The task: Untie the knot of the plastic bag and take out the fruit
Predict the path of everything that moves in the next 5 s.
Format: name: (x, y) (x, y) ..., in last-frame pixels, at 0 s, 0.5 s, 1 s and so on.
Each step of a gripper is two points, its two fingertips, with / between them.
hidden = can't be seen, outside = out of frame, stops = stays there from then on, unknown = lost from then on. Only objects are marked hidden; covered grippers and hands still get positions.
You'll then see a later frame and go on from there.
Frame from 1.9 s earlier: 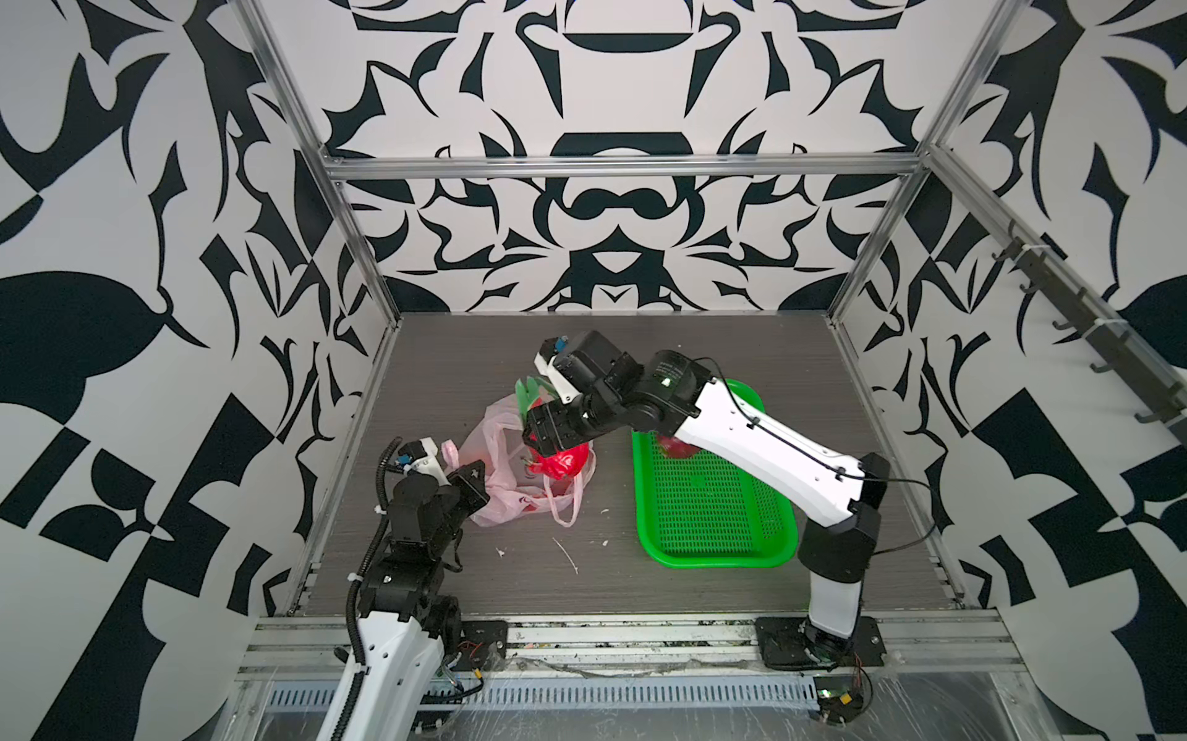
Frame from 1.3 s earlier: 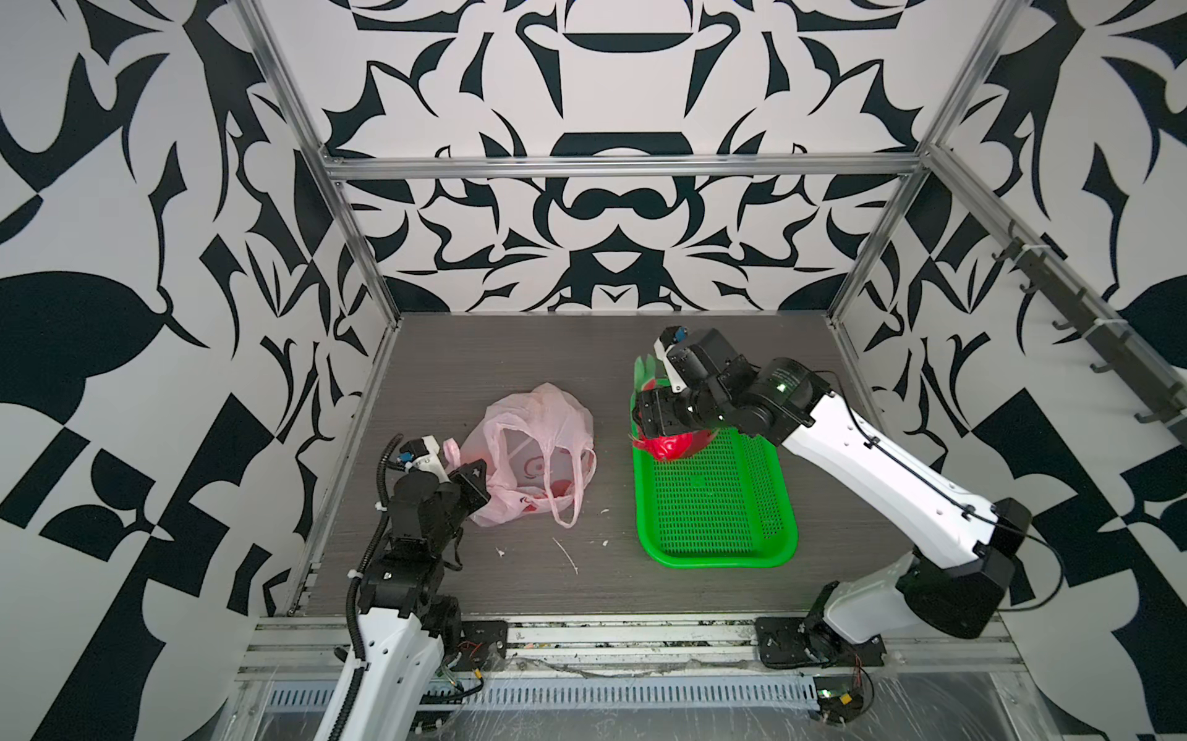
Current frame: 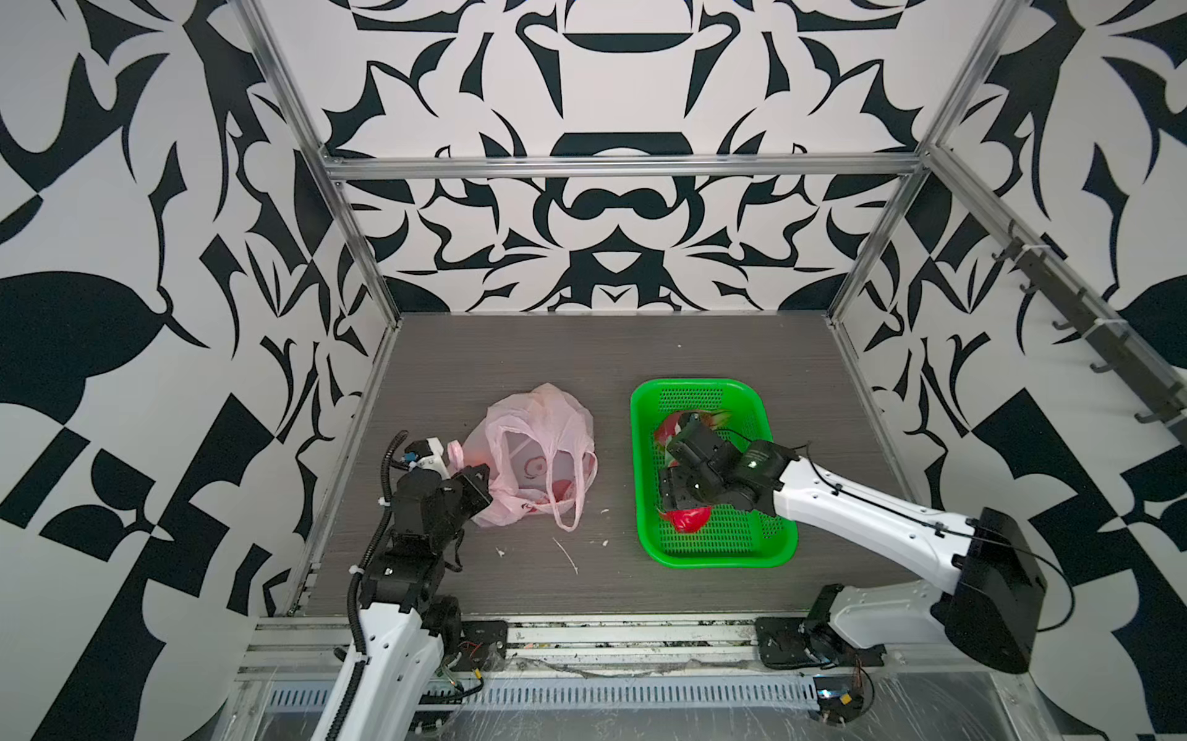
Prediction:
robot's left gripper: (486, 467)/(486, 467) (487, 469)/(487, 469) (488, 469)/(488, 468) (489, 469)/(489, 469) (489, 470)/(490, 470) (490, 470)/(490, 470) (490, 470)/(490, 470) (492, 463)/(493, 463) (492, 471)/(492, 471) (493, 488)/(493, 487) (495, 496)/(496, 496)
robot's right gripper: (657, 490)/(697, 485) (650, 492)/(688, 485) (651, 492)/(688, 485) (651, 491)/(689, 485) (657, 494)/(695, 487) (655, 496)/(700, 489) (642, 489)/(692, 482) (571, 456)/(616, 431) (521, 484)/(540, 467) (505, 501)/(519, 489) (500, 494)/(521, 480)

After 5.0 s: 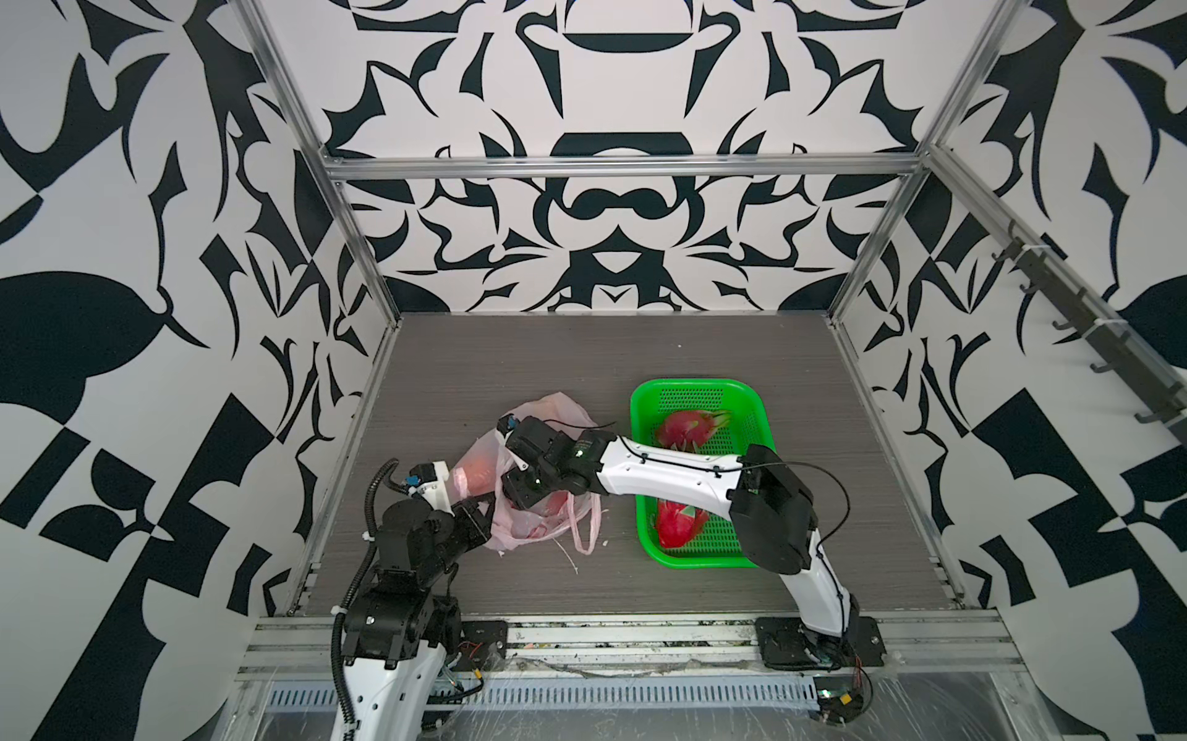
yellow fruit: hidden hidden hidden hidden hidden hidden hidden hidden (538, 452) (542, 457) (562, 467)
orange fruit: (478, 471) (478, 472) (479, 473) (481, 475) (482, 475) (482, 474) (482, 474) hidden hidden (517, 446) hidden
robot's left gripper: (495, 496)/(496, 496) (498, 499)/(498, 499) (499, 500)/(499, 500) (501, 504)/(501, 503) (493, 500)/(493, 500) (489, 494)/(489, 493) (488, 491)/(488, 491) (486, 470)/(487, 470) (469, 415)/(470, 414) (471, 386)/(472, 386) (489, 432)/(489, 431)
robot's right gripper: (500, 494)/(521, 480) (507, 494)/(526, 484) (505, 507)/(527, 493) (509, 522)/(531, 508) (527, 510)/(547, 494) (530, 482)/(555, 448) (529, 473)/(545, 436) (501, 422)/(504, 417) (506, 397)/(506, 397) (523, 405)/(523, 404) (545, 410)/(545, 409)

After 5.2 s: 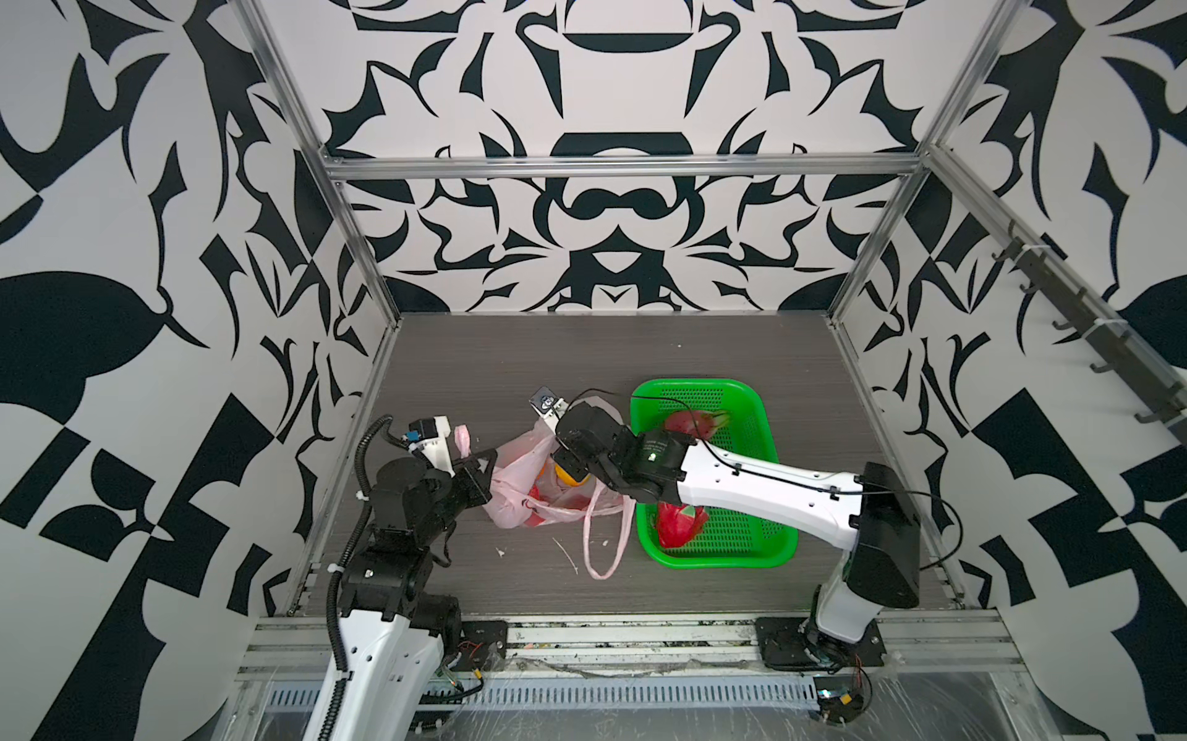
robot's left gripper: (494, 452)/(495, 452) (501, 472)/(501, 472) (500, 475)/(501, 475) (501, 476)/(502, 476) (505, 487)/(505, 487) (508, 491)/(509, 491) stops
robot's right gripper: (555, 432)/(560, 428) (561, 465)/(583, 444) (556, 492)/(565, 483) (554, 500)/(557, 497) (553, 484)/(557, 482) (546, 473)/(555, 469) (544, 458)/(566, 453) (544, 451)/(569, 449) (544, 453)/(571, 454) (544, 446)/(572, 450) (542, 439)/(564, 444)

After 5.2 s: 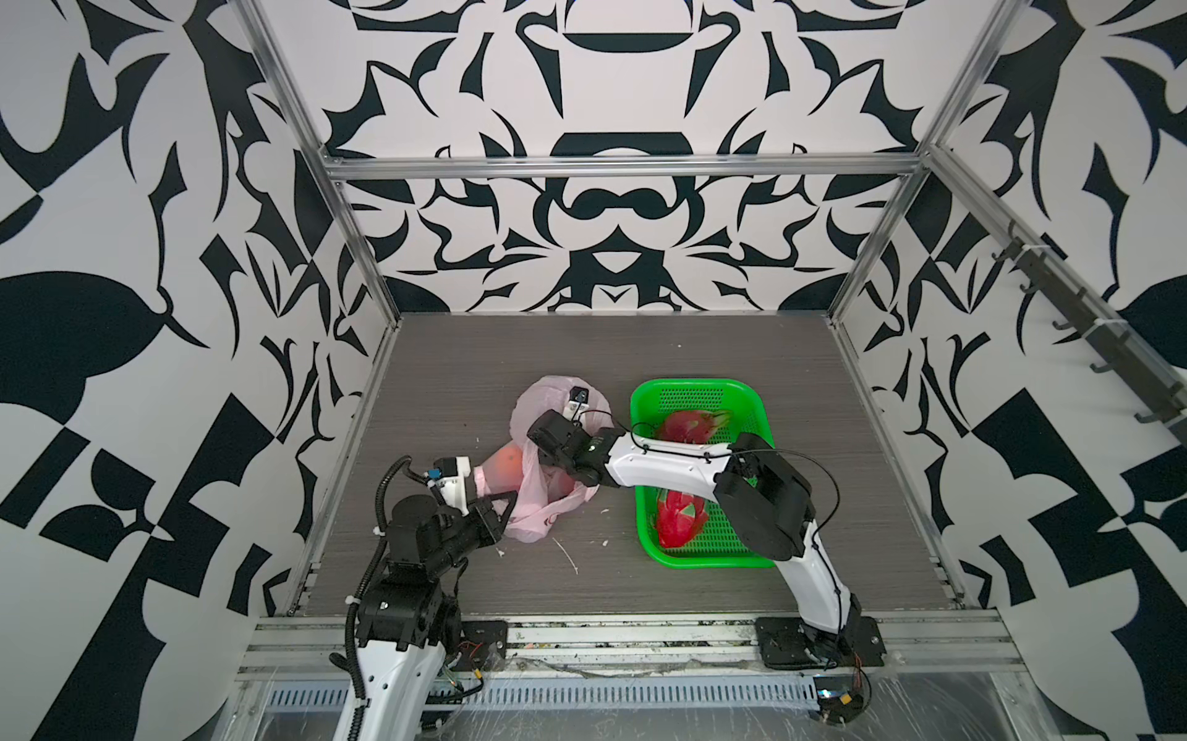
yellow fruit: hidden hidden hidden hidden hidden hidden (543, 441) (547, 446) (578, 451) (667, 446) (721, 459)
orange fruit: (510, 459) (508, 459) (505, 459) (501, 458) (498, 456) (496, 453) (494, 451) stops
robot's left gripper: (516, 496)/(517, 496) (516, 495)/(517, 495) (518, 496)/(518, 496) (518, 496)/(518, 496) (518, 491)/(518, 490) (516, 489)/(517, 489) (513, 482)/(513, 481) (506, 471)/(507, 471) (505, 467)/(505, 467) (504, 457)/(505, 457) (504, 453)/(504, 452)
robot's right gripper: (543, 439)/(563, 443) (539, 439)/(563, 444) (527, 436)/(555, 444) (526, 429)/(551, 440) (526, 422)/(546, 435) (527, 420)/(546, 432) (534, 430)/(555, 438) (525, 447)/(550, 450) (564, 448)/(590, 446) (661, 444)/(688, 443) (710, 462)/(736, 464)

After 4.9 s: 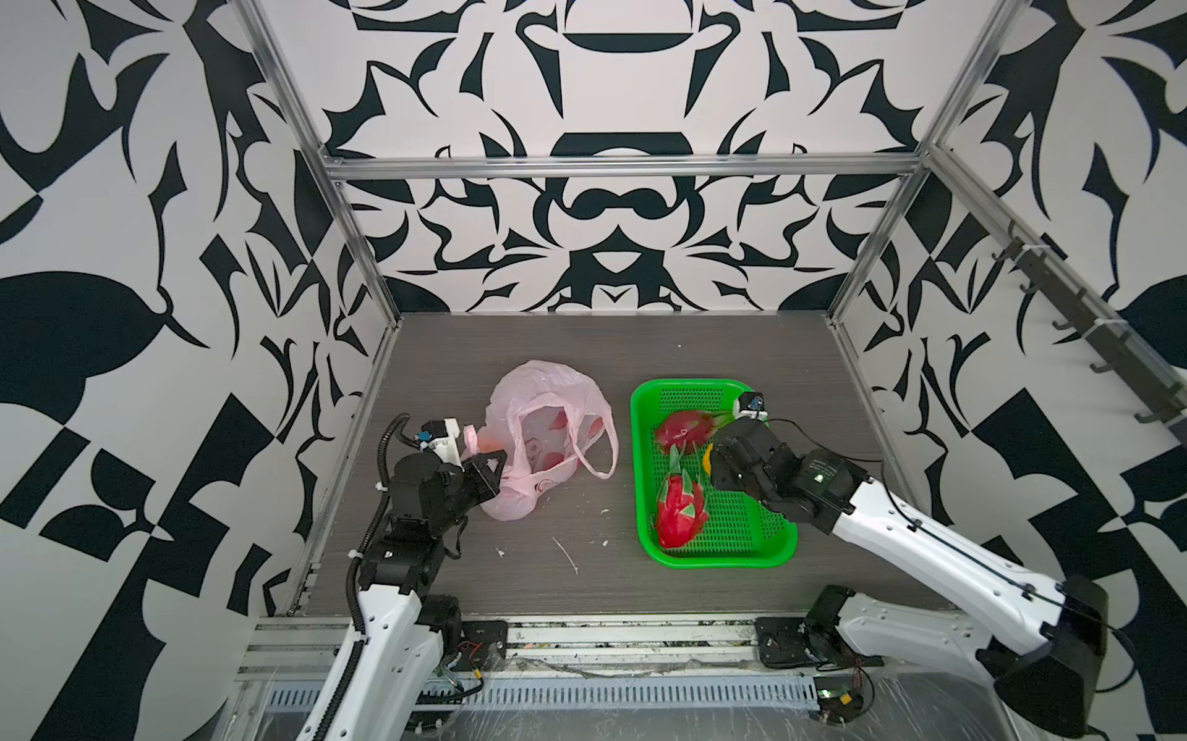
pink plastic bag: (543, 437) (543, 437) (543, 439) (543, 439) (538, 435) (530, 434) (527, 445) (527, 445) (534, 422) (527, 441) (526, 459)
yellow fruit: (721, 459) hidden (733, 480) (735, 482) (738, 484) (738, 484) (738, 484) hidden (738, 484) hidden hidden
orange fruit: (492, 443) (492, 443) (492, 443) (492, 443) hidden hidden hidden hidden hidden (517, 450) (523, 451)
robot's left gripper: (504, 454)/(504, 453) (504, 454)/(504, 454) (503, 457)/(504, 457) (506, 456)/(507, 456) (506, 439)/(506, 439) (503, 411)/(503, 411) (502, 420)/(502, 420) (497, 418)/(497, 418) (494, 368)/(494, 368) (488, 356)/(488, 356) (479, 356)/(480, 356)
robot's right gripper: (707, 457)/(734, 459) (714, 467)/(740, 469) (715, 471)/(740, 473) (709, 470)/(745, 472) (715, 439)/(750, 441) (604, 393)/(637, 376) (522, 406)/(545, 373) (530, 388)/(535, 381) (552, 383)/(552, 383) (563, 435)/(563, 435) (548, 455)/(548, 455)

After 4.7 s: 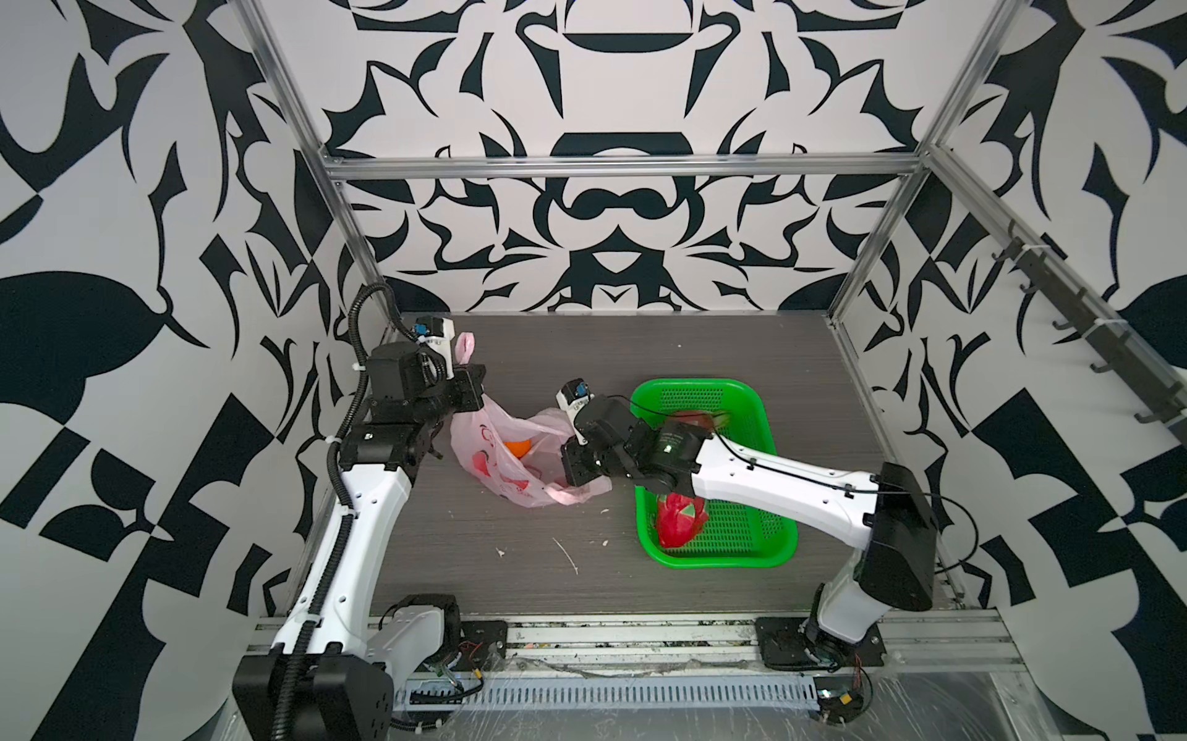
pink plastic bag: (523, 454) (528, 463) (535, 478) (538, 489) (542, 492) (545, 494) (549, 495) (551, 490) (553, 482) (556, 479) (558, 490)
orange fruit: (517, 450) (526, 451) (527, 448) hidden hidden hidden (517, 465) (523, 457) (530, 443) (541, 443) (549, 462)
robot's left gripper: (481, 368)/(482, 368) (487, 356)/(488, 356) (497, 416)/(497, 416) (496, 434)/(496, 434) (493, 438)/(493, 438) (484, 450)/(496, 444) (486, 464)/(503, 456) (496, 458)/(500, 455) (488, 433)/(488, 433) (482, 431)/(483, 431) (483, 451)/(484, 451)
robot's right gripper: (559, 452)/(559, 451) (550, 464)/(551, 464) (560, 469)/(581, 458) (525, 480)/(533, 472) (516, 490)/(529, 462) (509, 457)/(509, 457) (507, 437)/(507, 437) (504, 428)/(504, 428) (503, 401)/(503, 401) (535, 400)/(535, 400) (547, 432)/(564, 416)

